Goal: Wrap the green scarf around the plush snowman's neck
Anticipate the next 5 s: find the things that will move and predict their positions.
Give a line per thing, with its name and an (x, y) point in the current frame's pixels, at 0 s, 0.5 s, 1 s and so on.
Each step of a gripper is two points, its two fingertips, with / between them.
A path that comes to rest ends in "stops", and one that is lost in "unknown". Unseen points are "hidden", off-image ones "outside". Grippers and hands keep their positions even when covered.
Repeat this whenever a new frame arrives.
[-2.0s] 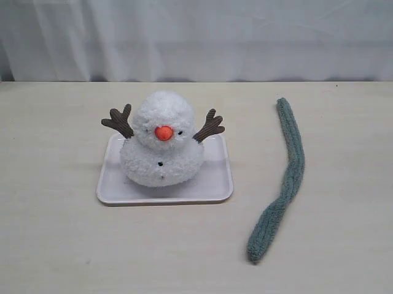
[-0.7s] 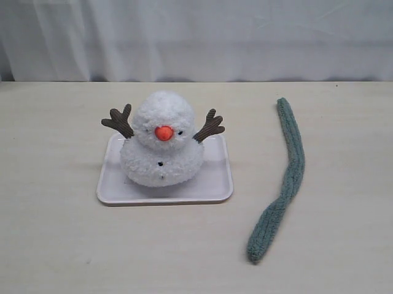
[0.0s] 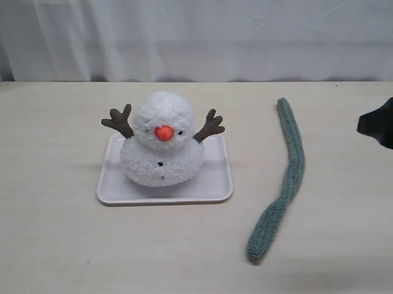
green scarf: (287, 183) (287, 183) (287, 183) (287, 183) (293, 187) (293, 159) (273, 110) (220, 99) (168, 108) (134, 110) (124, 106)
robot's right gripper: (362, 123)/outside (318, 117)/(362, 124) (288, 112)/(323, 116) (277, 121)/(306, 122) (275, 131)/(276, 131) (297, 85)/(299, 85) (267, 2)/(270, 2) outside outside outside outside

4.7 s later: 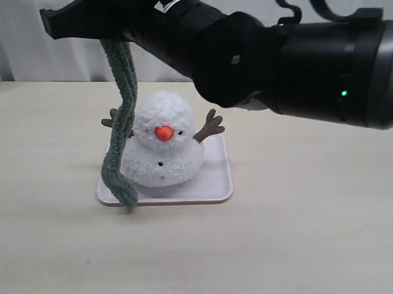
green scarf: (121, 110) (127, 104) (128, 108) (128, 115) (129, 116) (132, 114) (134, 113) (137, 113) (140, 112) (141, 116) (144, 122)
robot's right gripper: outside outside outside (174, 14)/(177, 12) outside outside (170, 32)/(173, 30) (171, 49)/(173, 47) (172, 60)/(173, 58) (170, 70)/(177, 60) (181, 99)/(189, 84)

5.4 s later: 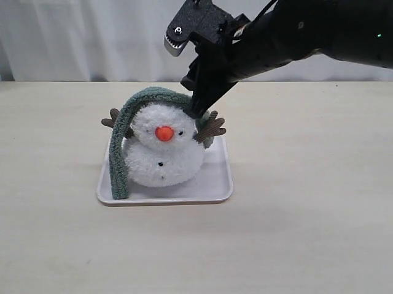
green scarf: (146, 127) (146, 127) (146, 127) (153, 122) (161, 116) (163, 111) (165, 117) (165, 132) (167, 130) (172, 149) (172, 148)
robot's right gripper: (183, 86)/(192, 71) (197, 109)/(205, 82) (193, 125)/(200, 93) (192, 96)/(193, 93) (197, 78)/(199, 75) (191, 67)/(194, 66) (183, 86)/(185, 85) (177, 84)/(179, 82) (193, 86)/(198, 83) (189, 120)/(217, 102) (187, 112)/(216, 91)

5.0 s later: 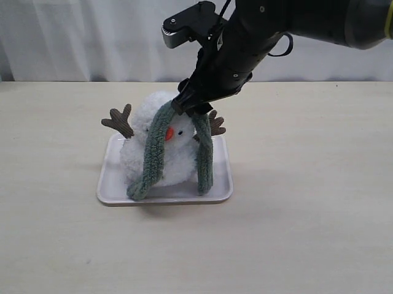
green scarf: (172, 148) (172, 148) (172, 148) (171, 145) (165, 133) (163, 134) (160, 136) stops
robot's right gripper: (187, 112)/(216, 91) (180, 96)/(207, 72) (174, 122)/(175, 85) (174, 120)/(174, 109) (154, 81)/(154, 78) (152, 90)/(153, 87) (155, 98)/(170, 72) (155, 89)/(181, 71) (170, 85)/(180, 79) (170, 96)/(172, 95) (187, 101)/(189, 100)

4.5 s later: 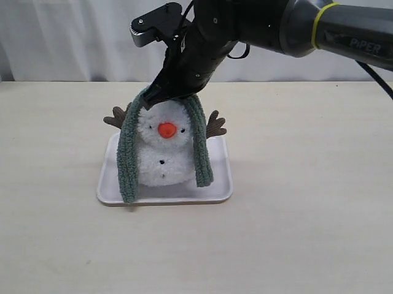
robot's right gripper: (170, 96)/(172, 95) (187, 101)/(189, 100) (176, 80)/(178, 78) (145, 100)/(147, 99) (140, 89)/(143, 88) (147, 88)/(149, 87) (144, 98)/(146, 97) (147, 101)/(150, 98) (154, 67)/(174, 54) (194, 61)/(218, 47) (237, 65)/(264, 51)

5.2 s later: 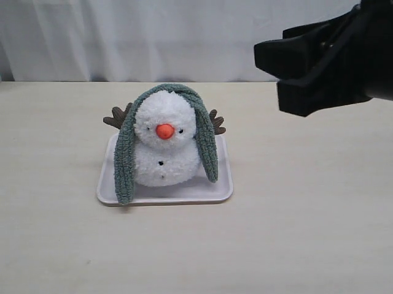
green scarf: (160, 137) (160, 137) (160, 137) (160, 137) (160, 137) (159, 132) (161, 122) (166, 128) (172, 135) (173, 141) (172, 142)
white plush snowman: (163, 140) (163, 140) (163, 140) (163, 140) (163, 140) (163, 140) (164, 140) (167, 141) (173, 144) stops
white rectangular tray: (165, 169) (165, 169) (165, 169) (165, 169) (165, 169) (165, 169) (165, 169) (167, 170) (172, 172) stops
robot's left gripper: outside outside (42, 68)/(42, 68) (117, 119)/(137, 131) (120, 132)/(136, 143) (135, 133)/(136, 133) (133, 116)/(133, 116) (134, 126)/(135, 126) (150, 135)/(151, 135) (148, 151)/(149, 152) (130, 157)/(143, 165)
robot's right gripper: (255, 55)/(284, 42) (307, 32)/(338, 18) (315, 69)/(345, 52) (309, 94)/(338, 76) (309, 94)/(338, 76) (309, 94)/(338, 76) (309, 94)/(338, 76) (309, 94)/(338, 76) (309, 94)/(338, 76) (311, 100)/(340, 82) (311, 101)/(340, 83)

